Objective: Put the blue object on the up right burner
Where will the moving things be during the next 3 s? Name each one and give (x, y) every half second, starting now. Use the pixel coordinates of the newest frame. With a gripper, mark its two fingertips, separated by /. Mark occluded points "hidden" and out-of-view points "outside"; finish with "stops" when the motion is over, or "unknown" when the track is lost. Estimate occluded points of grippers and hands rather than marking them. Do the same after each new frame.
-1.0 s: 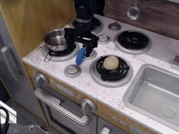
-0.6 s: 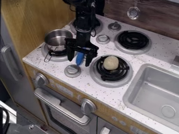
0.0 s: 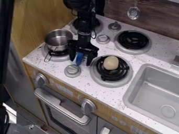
blue-handled utensil: (83, 50) (82, 50) (80, 49) (89, 47) (104, 44) (120, 41) (130, 40)
black robot gripper: (72, 61)/(88, 66) (72, 59)/(86, 63) (72, 59)/(82, 62) (81, 56)/(89, 59) (96, 53)/(104, 56) (111, 49)/(119, 52) (121, 48)/(129, 51)

